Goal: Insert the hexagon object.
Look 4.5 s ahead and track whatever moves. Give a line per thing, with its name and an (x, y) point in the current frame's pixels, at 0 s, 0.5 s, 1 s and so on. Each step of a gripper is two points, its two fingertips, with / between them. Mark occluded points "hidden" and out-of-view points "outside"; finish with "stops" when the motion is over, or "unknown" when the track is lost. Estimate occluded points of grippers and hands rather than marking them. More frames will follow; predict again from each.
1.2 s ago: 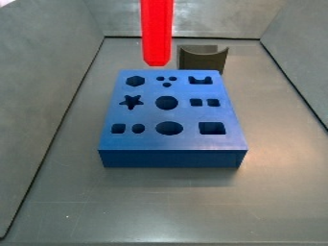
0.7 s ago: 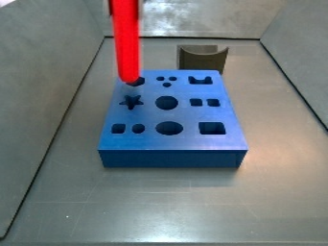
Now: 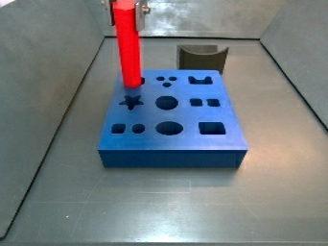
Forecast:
red hexagonal peg: (129, 46) (130, 44) (132, 44) (133, 44) (134, 45) (134, 45) (136, 48) (136, 54) (133, 62) (131, 70)
gripper: (136, 28)/(117, 24) (139, 25)/(122, 20) (140, 24)/(124, 19) (143, 25)/(128, 21) (143, 26)/(128, 21) (144, 25)/(128, 20) (145, 25)/(128, 21) (147, 36)/(130, 31) (142, 43)/(125, 38) (139, 54)/(123, 48)

